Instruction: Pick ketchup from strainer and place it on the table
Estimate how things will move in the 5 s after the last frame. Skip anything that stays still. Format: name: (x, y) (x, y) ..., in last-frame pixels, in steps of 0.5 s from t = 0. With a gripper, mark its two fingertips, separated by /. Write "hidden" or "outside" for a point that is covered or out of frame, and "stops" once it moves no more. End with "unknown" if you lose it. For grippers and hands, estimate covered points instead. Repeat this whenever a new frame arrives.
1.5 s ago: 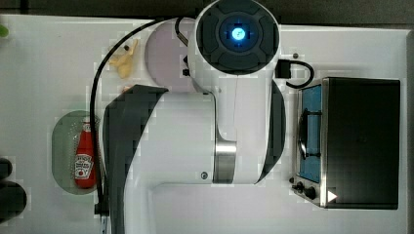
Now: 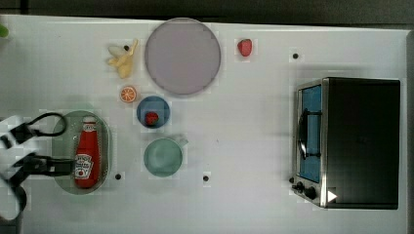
red ketchup bottle: (87, 154) (87, 154) (87, 154) (87, 154) (86, 154) (81, 152) (56, 145) (54, 132) (139, 91) hidden hidden
gripper: (69, 163)/(29, 156) (52, 164)/(13, 165) (85, 172)/(54, 171) (93, 173)/(64, 172) (94, 165)/(72, 163) (89, 165)/(69, 164) (56, 163)/(33, 157) (53, 153)/(25, 145) (127, 106)/(103, 94) (226, 98)/(208, 80) (238, 134)/(223, 118)

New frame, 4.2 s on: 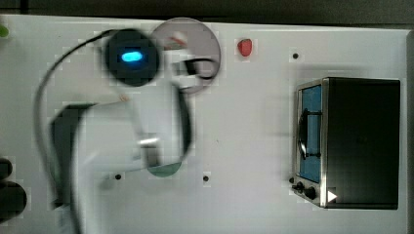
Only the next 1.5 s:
gripper: (164, 97)/(141, 82) (239, 107)/(222, 89) (231, 143)/(216, 127) (221, 145)/(204, 130)

